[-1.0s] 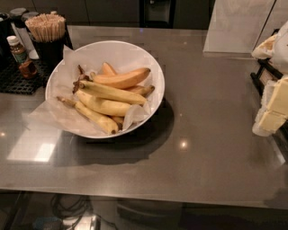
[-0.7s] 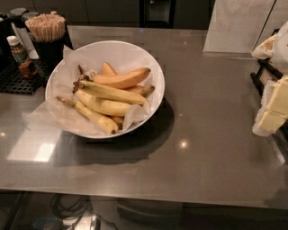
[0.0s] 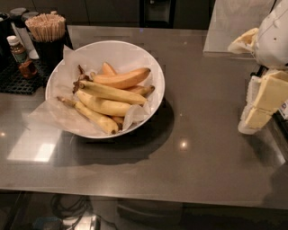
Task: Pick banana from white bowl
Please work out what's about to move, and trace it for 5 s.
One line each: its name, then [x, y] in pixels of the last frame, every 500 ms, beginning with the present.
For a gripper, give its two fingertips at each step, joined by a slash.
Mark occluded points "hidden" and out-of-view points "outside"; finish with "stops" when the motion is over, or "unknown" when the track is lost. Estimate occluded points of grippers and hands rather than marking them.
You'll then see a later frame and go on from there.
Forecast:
robot gripper: [245, 130]/[230, 49] [202, 124]/[165, 42] [160, 109]/[112, 34] [135, 94]/[96, 31] [118, 90]/[90, 36] [115, 93]/[87, 39] [113, 105]/[86, 52] [106, 107]/[79, 59] [104, 108]/[78, 62] [94, 104]/[77, 75] [87, 95]/[79, 82]

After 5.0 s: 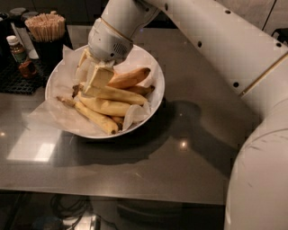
long yellow banana: [112, 93] [105, 94] [86, 96] [73, 98] [60, 100] [61, 102] [61, 103] [61, 103] [61, 103] [100, 99] [114, 94]
orange-tinted banana: [122, 80] [120, 83] [114, 92] stops
robot gripper: [87, 95]/[79, 82] [79, 94]/[70, 81] [58, 92]/[46, 78] [38, 100]/[25, 83] [18, 109]/[4, 87] [19, 111]/[4, 89] [19, 111]/[4, 89] [19, 111]/[4, 89] [19, 111]/[4, 89] [72, 98]/[62, 74] [88, 91]/[79, 63]

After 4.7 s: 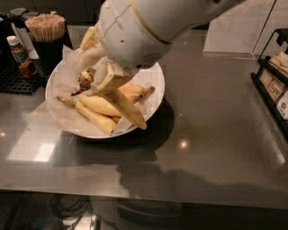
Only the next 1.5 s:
long yellow banana: [113, 98] [115, 92] [117, 87] [118, 83]
orange-tinted banana: [114, 92] [112, 93] [109, 94] [107, 94]
white bowl: [105, 89] [104, 91] [102, 93] [101, 95]
robot gripper: [90, 93]/[81, 68] [87, 89]/[79, 61] [84, 85]/[77, 53] [82, 82]/[76, 49]

